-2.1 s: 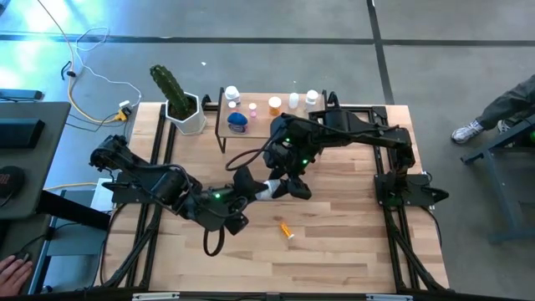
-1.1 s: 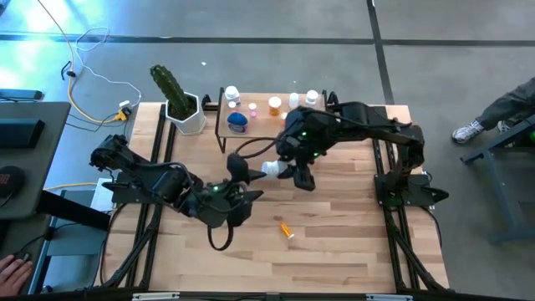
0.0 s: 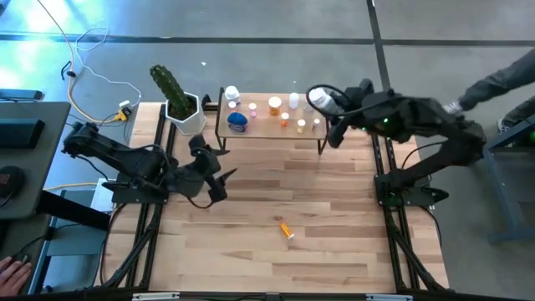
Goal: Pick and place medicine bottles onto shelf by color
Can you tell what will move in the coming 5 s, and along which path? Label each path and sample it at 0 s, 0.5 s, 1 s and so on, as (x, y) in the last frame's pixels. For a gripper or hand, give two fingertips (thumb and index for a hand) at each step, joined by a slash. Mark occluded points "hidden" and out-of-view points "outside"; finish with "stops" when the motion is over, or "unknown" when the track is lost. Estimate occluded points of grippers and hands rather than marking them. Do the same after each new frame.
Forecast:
white medicine bottle: (324, 102) (292, 118) (270, 125) (265, 126) (266, 123) (267, 120) (266, 123) stops
human hand on the right: outside outside (494, 14)/(497, 20) (480, 38)/(483, 45) (462, 90)/(467, 97) (449, 151)/(455, 160) (481, 247)/(488, 257) outside outside outside outside
robot's left gripper: (230, 151)/(237, 167) (225, 146)/(231, 160) (225, 145)/(228, 159) (224, 141)/(226, 156) (223, 141)/(226, 156) (223, 141)/(226, 156) (223, 141)/(226, 156) (223, 141)/(226, 156) (223, 141)/(226, 156) (221, 143)/(222, 159) (216, 150)/(216, 165)
robot's right gripper: (319, 109)/(326, 100) (286, 122)/(292, 114) (263, 129)/(269, 122) (258, 128)/(266, 124) (260, 127)/(268, 124) (261, 122)/(269, 119) (259, 125)/(269, 120) (257, 124)/(270, 119) (255, 120)/(268, 114) (244, 132)/(257, 123) (251, 174)/(262, 164)

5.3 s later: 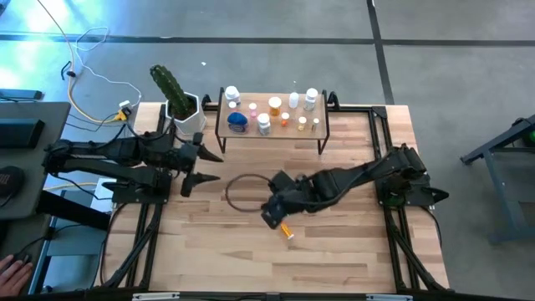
robot's left gripper: (223, 162)/(220, 177) (242, 174)/(238, 190) (258, 183)/(252, 199) (267, 199)/(259, 213) (274, 210)/(265, 222) (281, 217)/(271, 228) (285, 215)/(275, 227) (283, 220)/(273, 232) (286, 227)/(276, 238) (288, 221)/(279, 231) (284, 224)/(276, 232)
robot's right gripper: (266, 204)/(276, 193) (284, 221)/(296, 212) (306, 223)/(320, 216) (312, 225)/(327, 219) (312, 225)/(327, 220) (311, 222)/(327, 219) (309, 219)/(325, 215) stops

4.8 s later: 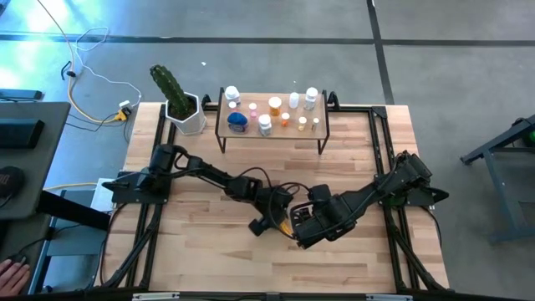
small orange pill bottle: (287, 231) (287, 231) (286, 231) (286, 230) (286, 229) (291, 213) (299, 185) (303, 158) (308, 131) stops
robot's left gripper: (286, 220)/(278, 229) (284, 227)/(277, 234) (285, 227)/(279, 234) (283, 228)/(280, 232) (281, 227)/(278, 230) (288, 219)/(285, 223) (298, 188)/(296, 193) (305, 148)/(304, 153) (306, 133)/(306, 138) stops
robot's right gripper: (308, 215)/(323, 213) (307, 215)/(323, 213) (307, 215)/(323, 213) (305, 211)/(320, 209) (294, 200)/(309, 198) (289, 186)/(303, 180) (298, 173)/(312, 163) (314, 138)/(327, 129) (311, 119)/(324, 111) (307, 127)/(319, 120) (304, 127)/(315, 121)

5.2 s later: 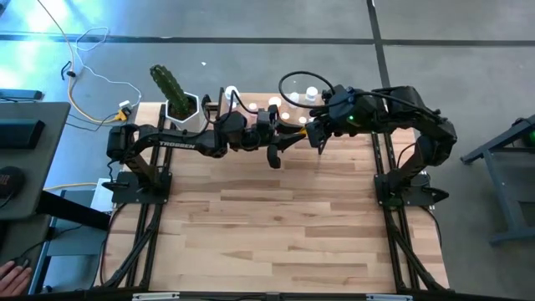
robot's left gripper: (305, 129)/(306, 134) (305, 129)/(306, 135) (305, 129)/(306, 138) (301, 122)/(303, 134) (279, 99)/(283, 112) (253, 79)/(258, 94) (245, 73)/(251, 88) stops
robot's right gripper: (306, 126)/(313, 122) (307, 125)/(312, 122) (308, 124)/(313, 120) (315, 111)/(321, 108) (322, 96)/(327, 92) (321, 82)/(326, 79) (324, 83)/(329, 80) (317, 105)/(322, 103) stops

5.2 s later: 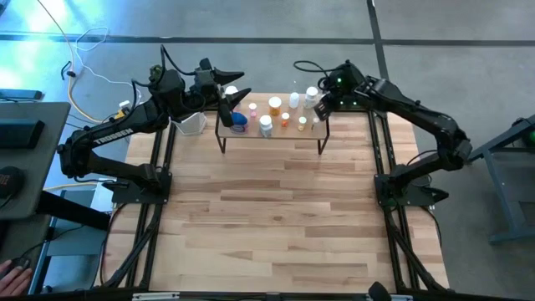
robot's left gripper: (245, 74)/(251, 88) (245, 74)/(251, 88) (245, 74)/(251, 88) (245, 74)/(251, 88) (245, 74)/(251, 88) (227, 76)/(234, 91) (213, 107)/(218, 120) (212, 131)/(216, 142) (216, 148)/(219, 157) (218, 155)/(219, 164) (218, 154)/(219, 163)
robot's right gripper: (320, 102)/(324, 99) (316, 112)/(320, 108) (318, 113)/(322, 110) (319, 115)/(323, 111) (316, 112)/(324, 105) (315, 92)/(323, 85) (309, 83)/(317, 75) (312, 73)/(320, 66) (330, 64)/(339, 56) (362, 95)/(369, 88) (347, 136)/(350, 129)

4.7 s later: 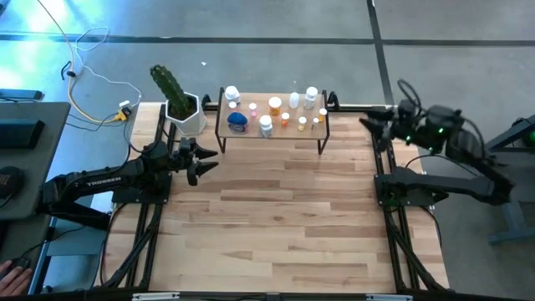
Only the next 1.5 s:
robot's right gripper: (358, 115)/(363, 108) (339, 149)/(341, 141) (336, 169)/(336, 161) (338, 177)/(337, 168)

